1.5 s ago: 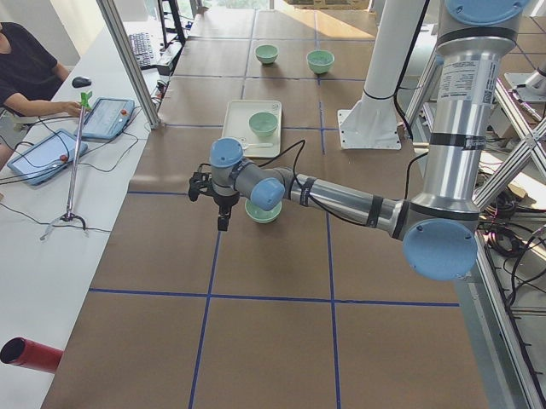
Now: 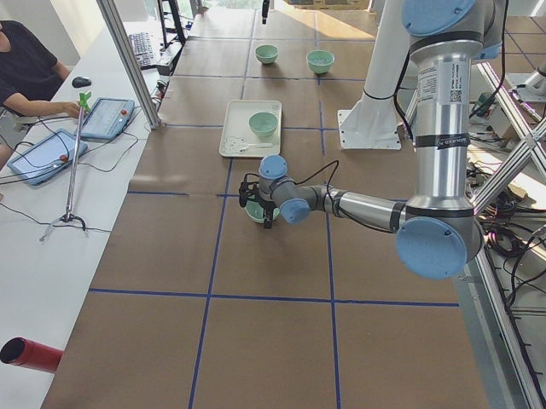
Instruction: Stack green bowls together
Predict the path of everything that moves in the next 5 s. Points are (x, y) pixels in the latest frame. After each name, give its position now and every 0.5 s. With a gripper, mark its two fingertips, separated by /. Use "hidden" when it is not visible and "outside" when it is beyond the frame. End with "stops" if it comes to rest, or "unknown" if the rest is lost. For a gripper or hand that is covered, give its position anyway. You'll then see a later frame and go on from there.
green bowl: (264, 210) (263, 201) (262, 193) (258, 180) (248, 159) (248, 136) (249, 113) (256, 113) (264, 113) (265, 116) (264, 118)
green bowl: (266, 55) (266, 55) (266, 55) (266, 55) (266, 55) (266, 55) (266, 54) (261, 46) (257, 38) (254, 44) (252, 51)
left gripper: (267, 228)/(268, 222) (266, 220)/(267, 214) (266, 212)/(267, 207) (262, 200)/(263, 196) (252, 178)/(253, 174) (253, 151)/(254, 148) (255, 124)/(255, 122) (264, 123)/(263, 121) (272, 122)/(270, 119) (264, 127)/(264, 124) (254, 132)/(256, 128)
right gripper: (264, 25)/(264, 22) (264, 30)/(264, 27) (264, 35)/(264, 32) (265, 42)/(265, 39) (267, 52)/(267, 48) (267, 52)/(267, 49) (266, 52)/(266, 49) (262, 44)/(262, 42) (257, 37)/(257, 34) (255, 41)/(255, 38) (253, 47)/(253, 44)

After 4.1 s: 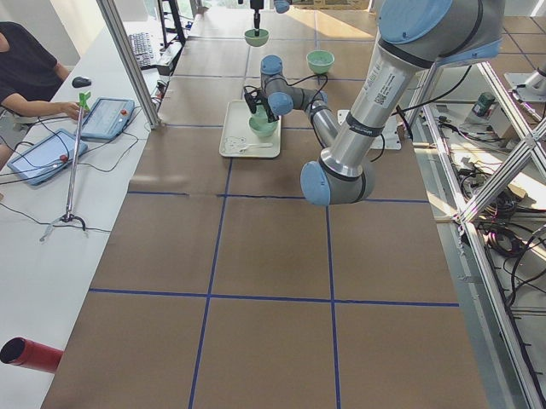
green bowl: (256, 38) (254, 45) (251, 52) (249, 60) (254, 78) (259, 95) (264, 113) stops
left gripper: (273, 122)/(271, 119) (263, 127)/(263, 124) (253, 133)/(255, 129) (243, 138)/(247, 134) (231, 154)/(234, 150) (218, 170)/(221, 166) (206, 185)/(209, 181) (204, 191)/(207, 186) (202, 201)/(205, 197) (201, 242)/(206, 238) (210, 276)/(216, 272)
right gripper: (257, 36)/(257, 33) (255, 42)/(255, 39) (253, 48)/(253, 45) (251, 54)/(251, 51) (255, 71)/(255, 68) (259, 87)/(259, 84) (263, 102)/(263, 99) (257, 87)/(257, 84) (252, 69)/(253, 66) (255, 36)/(256, 34) outside

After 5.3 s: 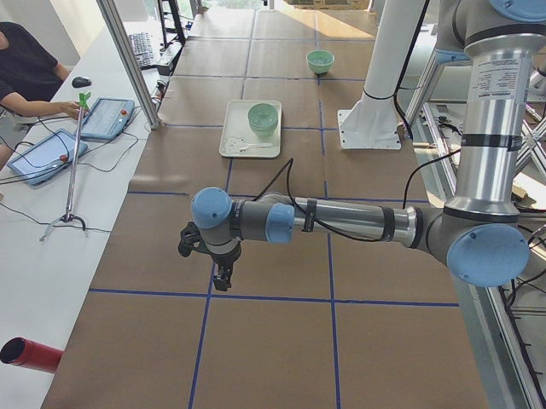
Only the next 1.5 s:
left gripper: (219, 291)/(226, 286) (222, 296)/(229, 292) (226, 302)/(232, 297) (227, 305)/(233, 300)

